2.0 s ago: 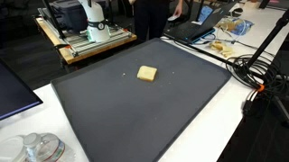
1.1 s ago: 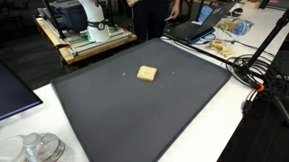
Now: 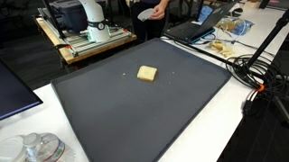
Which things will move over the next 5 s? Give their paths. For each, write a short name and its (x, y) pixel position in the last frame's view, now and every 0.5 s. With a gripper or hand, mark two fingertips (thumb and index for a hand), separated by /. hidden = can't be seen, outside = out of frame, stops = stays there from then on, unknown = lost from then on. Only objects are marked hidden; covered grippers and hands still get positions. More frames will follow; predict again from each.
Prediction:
white scraper with markers: (146, 14) (140, 3) (137, 1) (137, 1) (137, 2) (136, 3) (136, 3) (141, 2) (147, 1) (149, 0) (149, 0)
hand on the right: (152, 12)/(150, 18) (145, 6)/(141, 11) (142, 3)/(138, 7) (144, 4)/(139, 8) (151, 13)/(148, 18) (166, 17)/(166, 21) (173, 13)/(174, 16) (169, 9)/(169, 12) (165, 6)/(165, 9) (165, 6)/(165, 8) (167, 7)/(167, 10)
gripper: (131, 5)/(135, 0) (131, 4)/outside (129, 1)/outside outside outside (125, 1)/(125, 1) (130, 1)/(130, 0) outside stops

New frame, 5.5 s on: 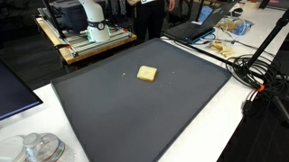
white scraper with markers: (150, 0) (158, 16) (160, 39) (165, 40) (169, 40) (172, 41) (170, 45) (172, 48) (174, 52) (170, 58) (163, 65)
hand on the left: (135, 2)/(132, 5) (136, 2)/(133, 5) (138, 0)/(137, 2) outside outside outside outside (141, 1)/(138, 2) (140, 1)/(136, 3) (138, 1)/(134, 4) (135, 3)/(132, 6)
gripper: outside (148, 18)/(149, 18) (152, 39)/(152, 39) (156, 44)/(156, 43) (163, 40)/(163, 40) (164, 40)/(164, 40) (162, 43)/(162, 43) (166, 46)/(166, 46) (168, 50)/(168, 50) (163, 54)/(163, 54) (156, 61)/(157, 61)

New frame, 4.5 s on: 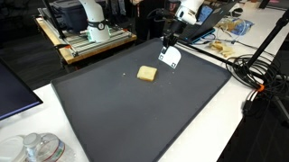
white scraper with markers: (170, 57) (164, 65) (157, 71) (152, 70) (145, 60) (138, 52) (135, 46) (139, 47) (141, 49) (145, 43) (150, 45)
hand on the right: (170, 8)/(171, 11) outside outside (164, 7)/(163, 10) (163, 7)/(163, 10) (162, 7)/(163, 10) (161, 7)/(162, 10) (162, 7)/(162, 10) (163, 8)/(164, 11) stops
gripper: (164, 53)/(164, 53) (157, 60)/(157, 60) (149, 66)/(149, 66) (144, 66)/(144, 66) (138, 58)/(139, 57) (133, 52)/(133, 51) (127, 47)/(128, 47) (137, 48)/(137, 48) (132, 53)/(133, 53) (142, 35)/(142, 35) (147, 36)/(148, 36)

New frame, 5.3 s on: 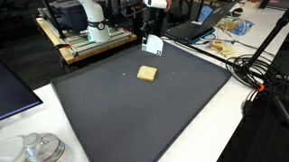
slice of bread: (147, 73) (147, 73) (147, 73) (148, 73) (148, 72) (147, 72) (146, 71) (142, 68) (142, 68) (143, 70) (144, 71)
white scraper with markers: (153, 45) (150, 57) (149, 62) (150, 66) (150, 67) (149, 66) (147, 65) (143, 64) (142, 63) (145, 64) (150, 60)
gripper: (145, 44)/(145, 43) (143, 55)/(143, 55) (142, 60)/(142, 60) (143, 64)/(143, 64) (143, 65)/(144, 64) (142, 65)/(143, 65) (139, 63)/(139, 63) (135, 61)/(135, 61) (133, 60)/(133, 60) (135, 61)/(136, 61) (141, 62)/(142, 61)

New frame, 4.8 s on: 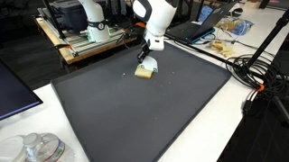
white scraper with markers: (149, 64) (152, 54) (161, 39) (166, 41) (170, 47) (173, 51) (171, 54) (170, 49) (164, 45) (158, 43) (153, 42)
hand on the left: outside (134, 2)/(131, 5) (136, 2)/(132, 5) (139, 2)/(135, 5) (143, 1)/(139, 5) (145, 1)/(142, 4) (144, 1)/(141, 4) (140, 1)/(137, 3) (136, 1)/(133, 3) (134, 1)/(131, 4) outside
gripper: (140, 63)/(140, 63) (142, 54)/(142, 54) (149, 39)/(150, 39) (157, 37)/(157, 37) (162, 45)/(162, 45) (163, 53)/(163, 53) (162, 54)/(162, 54) (161, 49)/(161, 49) (156, 46)/(156, 46) (149, 46)/(150, 46) (144, 46)/(145, 46)

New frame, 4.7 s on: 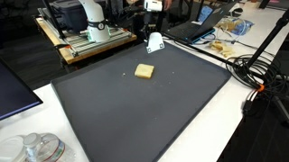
white scraper with markers: (155, 43) (151, 41) (148, 40) (146, 39) (143, 39) (142, 39) (141, 40) (140, 51) (142, 62) (146, 67) (149, 70)
gripper: (147, 46)/(147, 46) (143, 45)/(143, 45) (143, 42)/(144, 41) (142, 43)/(142, 43) (137, 46)/(138, 45) (137, 46)/(138, 45) (139, 43)/(139, 43) (138, 54)/(139, 53) (140, 62)/(140, 62) (144, 65)/(145, 65) (146, 67)/(146, 67)

